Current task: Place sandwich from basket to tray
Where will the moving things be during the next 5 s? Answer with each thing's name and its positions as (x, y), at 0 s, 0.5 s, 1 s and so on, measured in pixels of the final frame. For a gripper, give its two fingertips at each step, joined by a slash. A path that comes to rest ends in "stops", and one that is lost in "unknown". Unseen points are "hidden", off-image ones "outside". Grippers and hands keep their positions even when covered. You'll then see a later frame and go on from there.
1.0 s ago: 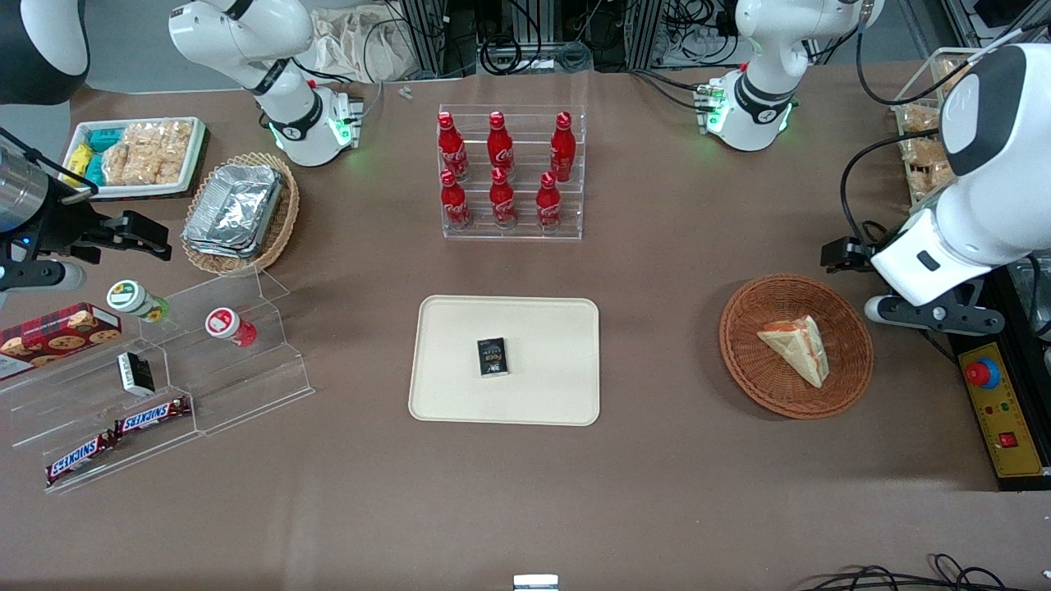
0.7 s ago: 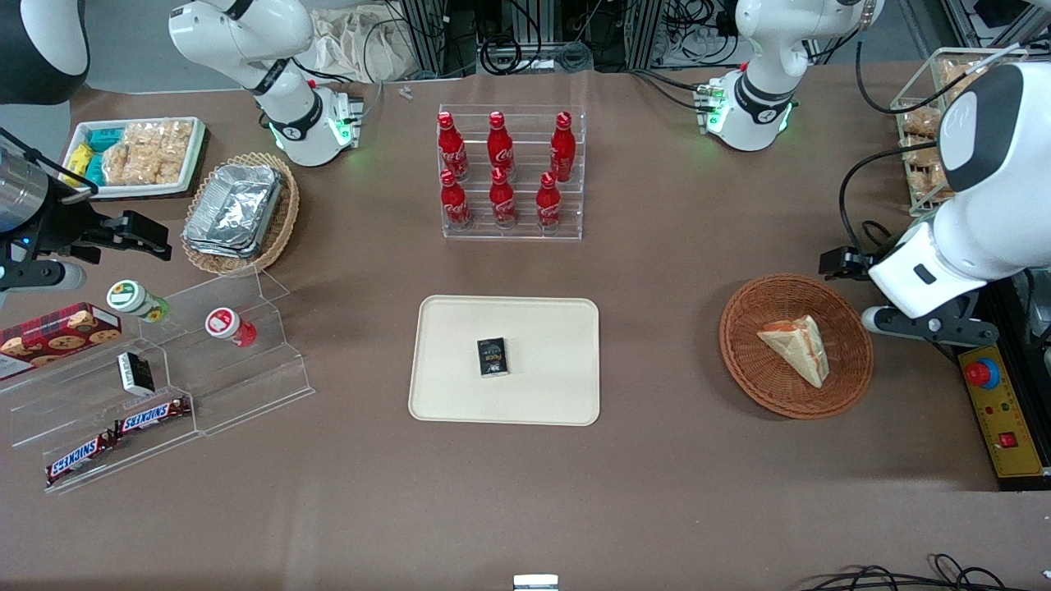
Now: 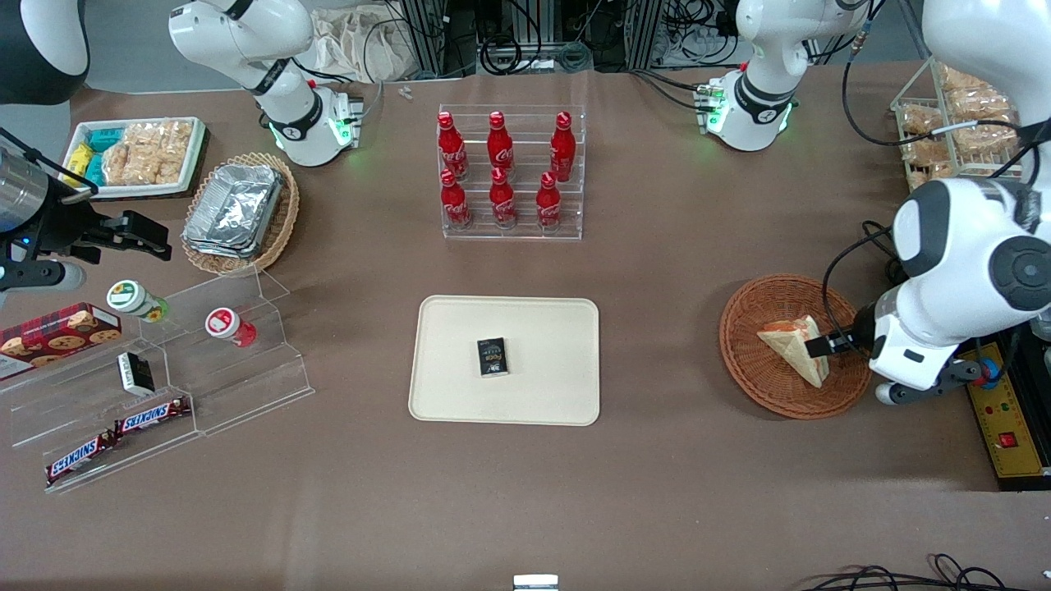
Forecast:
wrapped triangular sandwich: (796, 348) (796, 348) (796, 348) (800, 349) (819, 353) (775, 361) hidden hidden hidden (567, 378) (567, 378)
gripper: (816, 357)/(865, 339) (807, 366)/(841, 340) (792, 358)/(824, 330) (797, 358)/(810, 343) (818, 358)/(825, 351) (779, 358)/(788, 353) (617, 336)/(627, 336) (565, 366)/(574, 365) (558, 376)/(582, 373) (626, 371)/(677, 356) (739, 335)/(799, 325)

